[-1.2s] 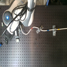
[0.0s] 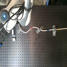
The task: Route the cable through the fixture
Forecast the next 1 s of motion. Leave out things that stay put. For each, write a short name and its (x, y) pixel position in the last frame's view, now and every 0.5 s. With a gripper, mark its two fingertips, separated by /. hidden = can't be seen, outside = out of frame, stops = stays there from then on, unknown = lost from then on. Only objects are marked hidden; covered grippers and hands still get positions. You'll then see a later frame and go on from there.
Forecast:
robot's right gripper: (18, 24)/(18, 23) (18, 24)/(18, 24) (19, 26)/(19, 25)

